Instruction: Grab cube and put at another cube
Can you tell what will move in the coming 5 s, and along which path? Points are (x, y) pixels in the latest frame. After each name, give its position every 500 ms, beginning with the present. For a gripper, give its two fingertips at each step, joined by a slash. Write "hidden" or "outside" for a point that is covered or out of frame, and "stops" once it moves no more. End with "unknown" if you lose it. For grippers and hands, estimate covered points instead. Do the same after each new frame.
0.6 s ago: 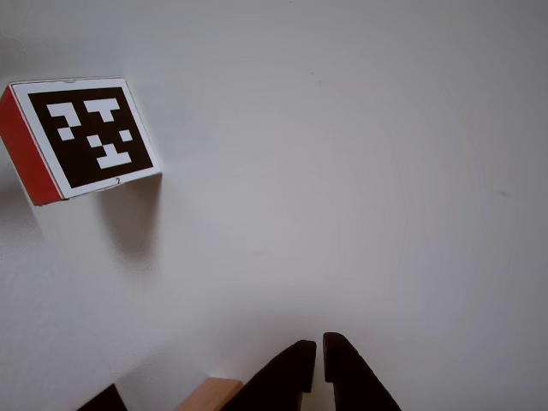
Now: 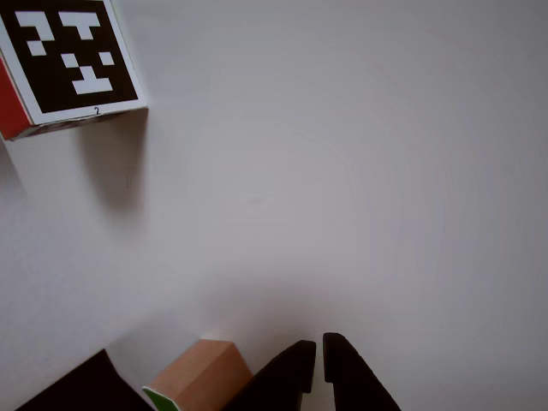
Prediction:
wooden cube with green top: (201, 384) (225, 339) (249, 294) (249, 269) (210, 286) (182, 322) (192, 355) (221, 358) (235, 353) stops
black robot gripper: (311, 342)/(330, 334) (220, 344)/(330, 332) (130, 346)/(330, 331) (67, 349)/(330, 330) (53, 352)/(330, 330) (56, 352)/(330, 330) (87, 343)/(330, 329) (128, 338)/(332, 329) (144, 337)/(332, 329) stops

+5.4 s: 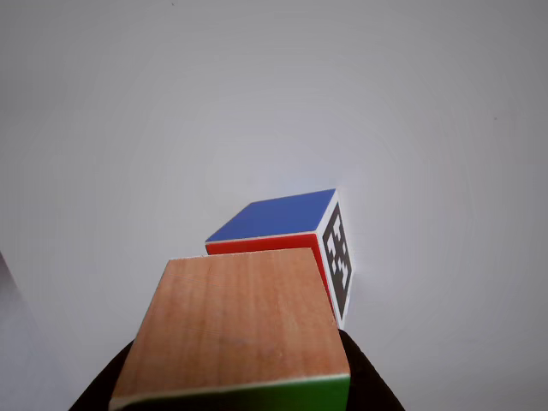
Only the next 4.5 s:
wooden cube with green top: (235, 353) (220, 350) (205, 347) (190, 344) (249, 164) (147, 73) hidden hidden hidden hidden
black robot gripper: (144, 337)/(332, 329) (96, 350)/(332, 329) (48, 362)/(331, 329) (0, 374)/(330, 329) (11, 368)/(330, 330) (247, 347)/(330, 334) (313, 344)/(330, 335) stops

